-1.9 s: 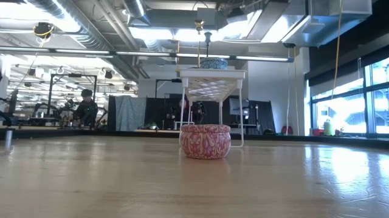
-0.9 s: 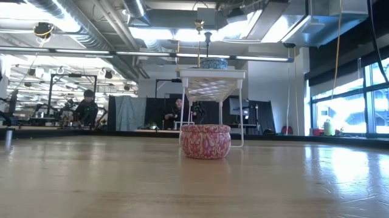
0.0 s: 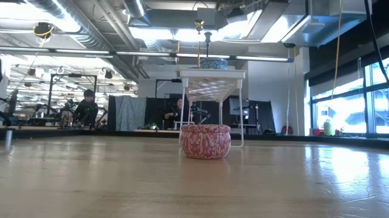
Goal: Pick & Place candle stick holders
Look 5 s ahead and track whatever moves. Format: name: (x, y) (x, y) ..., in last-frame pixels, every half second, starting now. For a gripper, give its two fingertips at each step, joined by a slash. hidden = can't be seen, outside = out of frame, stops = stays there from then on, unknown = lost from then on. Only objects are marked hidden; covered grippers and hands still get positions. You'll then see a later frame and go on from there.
gold candlestick holder: hidden hidden hidden hidden (230, 15) (223, 28) (218, 35) (221, 38) (221, 40) (219, 41) (218, 42)
robot's left gripper: outside outside outside outside outside (180, 6)/(183, 3) (156, 10)/(159, 8) (150, 10)/(153, 8) stops
robot's right gripper: outside outside outside outside outside (210, 14)/(211, 14) (210, 26)/(211, 27) (214, 38)/(215, 39) (214, 46)/(215, 46) (212, 53)/(213, 53) (212, 55)/(213, 56)

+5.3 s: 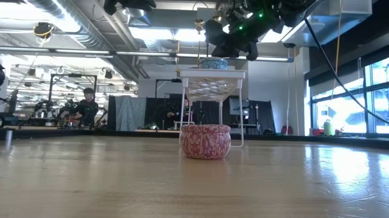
robot's left gripper: (152, 10)/(156, 7) (152, 11)/(156, 8) (153, 11)/(156, 8) (153, 11)/(156, 8) (153, 12)/(156, 9) (153, 12)/(156, 10) (153, 12)/(156, 10) (153, 12)/(156, 9) (154, 12)/(157, 9) (162, 5)/(164, 1) (159, 20)/(160, 15)
robot's right gripper: (212, 56)/(213, 57) (212, 57)/(213, 57) (212, 57)/(213, 57) (211, 55)/(212, 55) (207, 57)/(208, 57) (206, 59)/(209, 60) (206, 57)/(212, 58) (208, 48)/(216, 50) (215, 31)/(224, 34) outside/(227, 11) outside

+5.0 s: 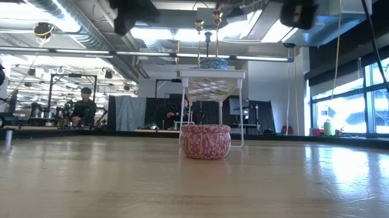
robot's left gripper: (159, 20)/(160, 15) (152, 13)/(154, 4) (154, 3)/outside (165, 4)/outside (162, 1)/outside outside (129, 21)/(131, 14) (109, 54)/(110, 50) (98, 48)/(100, 44) (97, 48)/(99, 44) (93, 48)/(94, 43)
robot's right gripper: outside outside outside outside outside outside/(248, 3) outside (204, 11)/(215, 75) (217, 96)/(231, 107) (194, 117)/(214, 124) (189, 117)/(211, 123)

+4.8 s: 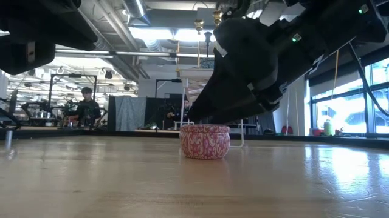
pink patterned candle tin: (205, 142) (205, 142) (204, 142) (205, 142) (198, 124) (165, 45) (168, 2) hidden (234, 5) (259, 20) (260, 39)
robot's left gripper: (95, 48)/(96, 43) (91, 47)/(92, 42) (91, 49)/(92, 44) (91, 50)/(92, 45) (90, 51)/(91, 46) (91, 54)/(92, 49) (95, 53)/(96, 49) (113, 63)/(115, 60) (137, 73)/(139, 70) (170, 73)/(172, 70) (166, 66)/(168, 64)
robot's right gripper: (189, 117)/(211, 123) (188, 120)/(210, 126) (182, 135)/(205, 140) (185, 139)/(208, 142) (186, 139)/(205, 144) (139, 66)/(163, 82) outside outside outside/(224, 4) (253, 19)/(256, 24) (257, 41)/(258, 43)

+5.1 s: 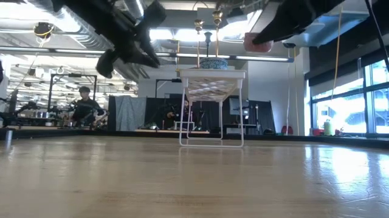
pink patterned candle tin: (258, 42) (243, 53) (230, 59) (231, 62) (227, 63) (227, 65) stops
robot's left gripper: (160, 67)/(162, 65) (151, 64)/(152, 63) (148, 66)/(150, 64) stops
robot's right gripper: (253, 43)/(254, 45) (231, 51)/(233, 55) (222, 57)/(227, 61) (223, 61)/(227, 66) (219, 63)/(223, 67) (218, 67)/(224, 71) (218, 67)/(223, 72) (218, 67)/(223, 72) (215, 67)/(221, 72) (215, 72)/(222, 76) (215, 72)/(222, 77)

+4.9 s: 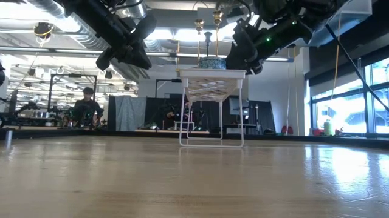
robot's left gripper: (149, 68)/(151, 67) (149, 68)/(151, 67) (149, 68)/(151, 67) (149, 68)/(151, 67) (149, 68)/(151, 67) (150, 67)/(151, 66) (152, 64)/(154, 62) (157, 57)/(158, 55) (156, 54)/(158, 52) (156, 54)/(158, 53) (161, 62)/(162, 60)
robot's right gripper: (215, 72)/(222, 77) (215, 72)/(222, 77) (215, 72)/(222, 77) (214, 70)/(222, 76) (220, 62)/(227, 68) (233, 58)/(238, 63) (255, 44)/(257, 52) (278, 36)/(272, 50) (292, 34)/(290, 51) (296, 42)/(297, 53) (294, 51)/(294, 56)

